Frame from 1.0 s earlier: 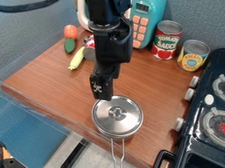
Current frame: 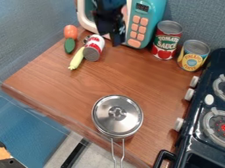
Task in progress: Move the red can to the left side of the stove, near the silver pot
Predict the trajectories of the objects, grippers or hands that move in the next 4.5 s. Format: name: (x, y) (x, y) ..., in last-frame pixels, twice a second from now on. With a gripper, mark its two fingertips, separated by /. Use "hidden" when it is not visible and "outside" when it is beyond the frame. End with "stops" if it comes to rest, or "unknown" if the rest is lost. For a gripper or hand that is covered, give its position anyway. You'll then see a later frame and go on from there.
red and white can: (94, 48) (94, 48) (94, 48) (94, 48) (94, 48) (113, 54) (144, 64) (160, 76) (159, 87) (157, 96)
black robot gripper: (103, 34)/(117, 46) (94, 36)/(112, 44) (86, 38)/(107, 43) (85, 43)/(105, 48) (84, 48)/(103, 53) (101, 56)/(122, 62) (131, 66)/(155, 73) (146, 78)/(172, 85) (145, 88)/(170, 96) (143, 95)/(168, 103)

